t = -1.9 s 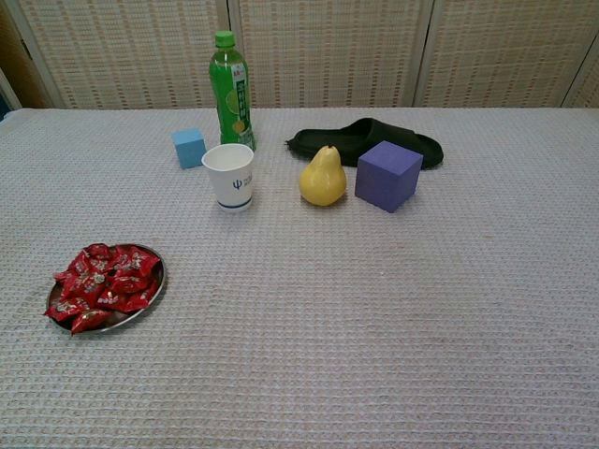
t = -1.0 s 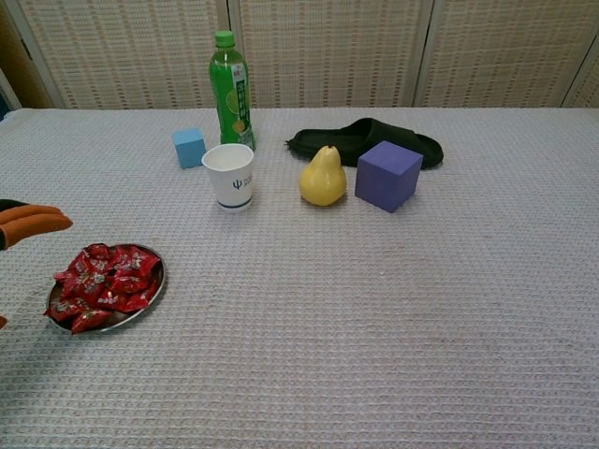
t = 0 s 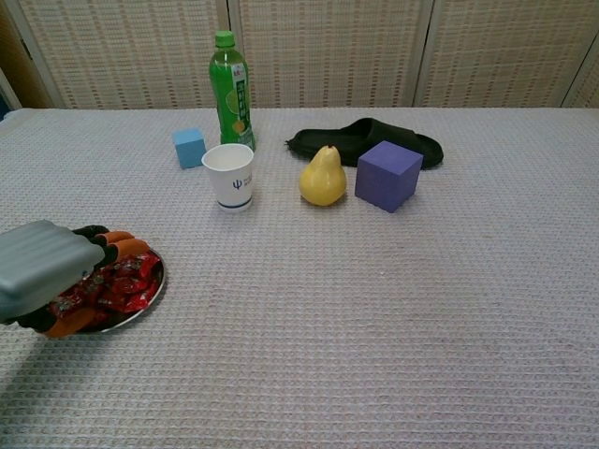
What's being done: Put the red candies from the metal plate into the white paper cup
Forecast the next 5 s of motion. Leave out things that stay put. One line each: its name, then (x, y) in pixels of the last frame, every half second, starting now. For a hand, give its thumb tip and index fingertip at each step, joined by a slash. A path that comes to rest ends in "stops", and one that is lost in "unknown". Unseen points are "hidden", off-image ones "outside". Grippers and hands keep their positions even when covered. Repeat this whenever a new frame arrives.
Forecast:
red wrapped candy: (111, 300) (112, 316) (109, 381) stops
red wrapped candy: (92, 284) (90, 288) (90, 294) (86, 287) (95, 248) (143, 186) (202, 152) (233, 138) hidden hidden hidden
red wrapped candy: (128, 284) (139, 283) stops
red wrapped candy: (110, 285) (106, 297) (108, 309) (106, 310) stops
robot hand with orange fingertips: (94, 313)/(149, 250) (94, 307)/(129, 276) (95, 312)/(114, 288) (94, 303)/(103, 286) (107, 260)/(109, 248) (158, 194)/(156, 184) (217, 158)/(214, 150) (245, 144)/(243, 135) (241, 151)/(261, 117) (171, 236)/(217, 181) (55, 374)/(122, 303)

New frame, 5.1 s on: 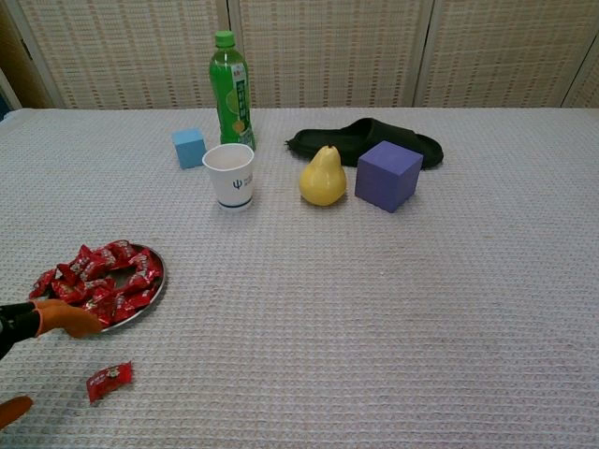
red wrapped candy: (109, 381) (109, 381) (102, 383) (80, 388) (52, 398) (46, 339) (158, 192) (225, 150) (243, 139) hidden hidden
robot hand with orange fingertips: (31, 401)/(101, 328) (63, 409)/(122, 349) (98, 408)/(127, 374) (95, 403)/(102, 388) (79, 401)/(78, 393) (73, 342)/(69, 334) (178, 198)/(173, 189) (240, 155)/(238, 147) (254, 145)/(256, 134) (243, 153)/(267, 122) (198, 198)/(233, 150)

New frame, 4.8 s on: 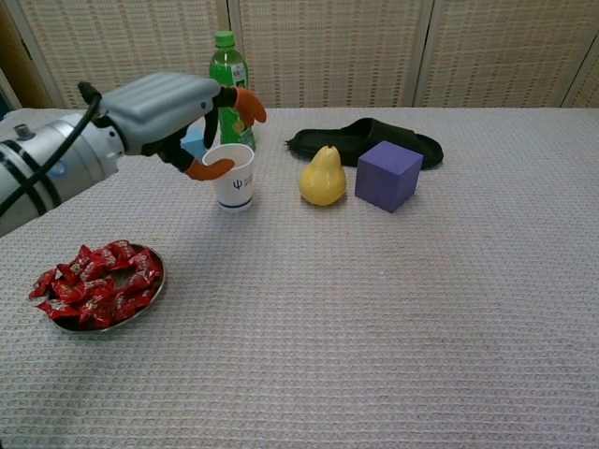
red wrapped candy: (139, 282) (139, 282) (139, 282) (136, 282) (126, 285) (125, 286) (124, 286) (124, 285) (113, 288) (97, 295) (92, 292)
red wrapped candy: (91, 309) (91, 309) (91, 308) (88, 305) (78, 304) (81, 305) (82, 305) (82, 304) (78, 303) (73, 307) (71, 312)
red wrapped candy: (103, 312) (103, 312) (103, 312) (101, 307) (102, 311) (101, 311) (101, 311) (100, 313) (95, 315) (89, 319) (85, 321)
red wrapped candy: (123, 307) (123, 307) (122, 307) (120, 307) (114, 299) (113, 299) (112, 298) (111, 298) (108, 303) (106, 332) (104, 342)
red wrapped candy: (139, 298) (139, 298) (139, 299) (137, 302) (131, 305) (131, 305) (131, 305) (131, 305) (124, 311) (119, 315) (118, 315)
robot hand with orange fingertips: (233, 163)/(263, 121) (145, 251)/(189, 193) (79, 322)/(130, 258) (99, 323)/(124, 292) (93, 319)/(98, 307) (97, 287)/(100, 280) (104, 279)/(128, 247) (106, 300)/(161, 237) (93, 309)/(139, 270) (96, 308)/(115, 288) (101, 298)/(104, 285)

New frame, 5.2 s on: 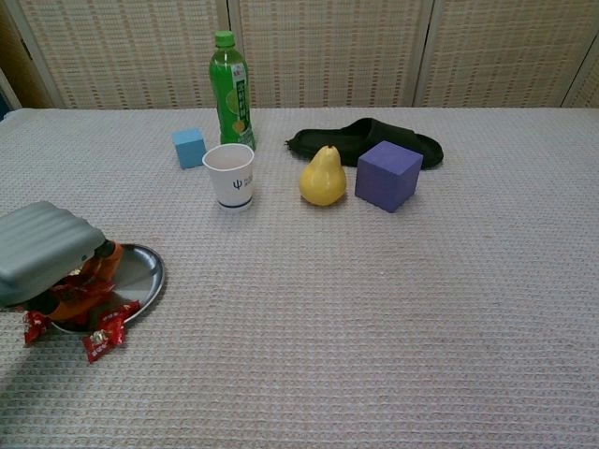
red wrapped candy: (92, 288) (133, 206) (200, 159) (241, 141) (236, 162) (234, 168) stops
red wrapped candy: (70, 313) (70, 314) (70, 314) (70, 314) (70, 314) (70, 314) (70, 314) (70, 314) (72, 314) (78, 309) (56, 312)
red wrapped candy: (118, 314) (118, 314) (118, 314) (118, 314) (118, 314) (118, 314) (118, 314) (118, 314) (118, 314) (121, 308) (127, 302)
robot hand with orange fingertips: (101, 292)/(103, 281) (143, 215)/(143, 201) (209, 169)/(210, 153) (248, 150)/(249, 135) (234, 148)/(246, 136) (231, 148)/(253, 128) (136, 230)/(181, 169) (61, 311)/(120, 230) (51, 323)/(104, 257) (63, 320)/(104, 280) (63, 326)/(78, 303)

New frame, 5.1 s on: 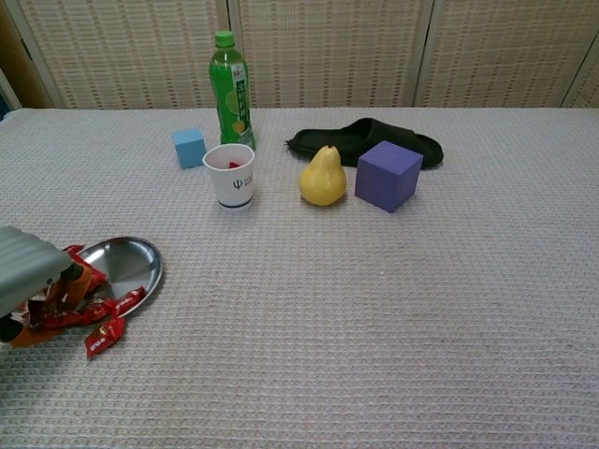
red wrapped candy: (51, 313) (40, 297) (89, 246) (183, 174) (222, 150) (235, 159) (237, 166) stops
red wrapped candy: (71, 319) (73, 328) (75, 336) stops
robot hand with orange fingertips: (62, 327)/(71, 307) (65, 305)/(61, 296) (115, 254)/(110, 246) (201, 182)/(197, 175) (236, 156)/(232, 150) (242, 152)/(254, 135) (207, 190)/(241, 144) (107, 283)/(150, 231) (33, 353)/(75, 309) (48, 352)/(80, 317) (60, 345)/(79, 320)

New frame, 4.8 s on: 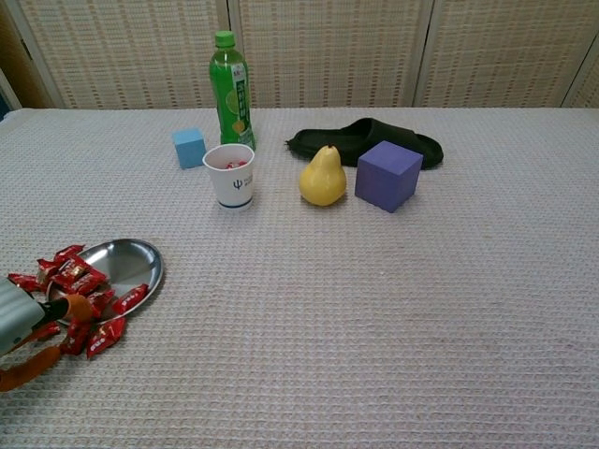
red wrapped candy: (75, 337) (69, 332) (107, 241) (196, 157) (232, 145) (238, 163) stops
red wrapped candy: (105, 337) (105, 338) (105, 339) (105, 339) (105, 339) (105, 339) (105, 339) (105, 339) (105, 339) (105, 338) (94, 347)
red wrapped candy: (131, 298) (126, 305) (124, 307) stops
robot hand with orange fingertips: (60, 350)/(84, 323) (59, 337)/(71, 316) (100, 248)/(107, 228) (191, 165)/(195, 146) (227, 153)/(232, 136) (225, 172)/(244, 143) (197, 229)/(231, 187) (84, 372)/(131, 323) (84, 367)/(124, 319) (97, 363)/(133, 324) (97, 363)/(114, 340)

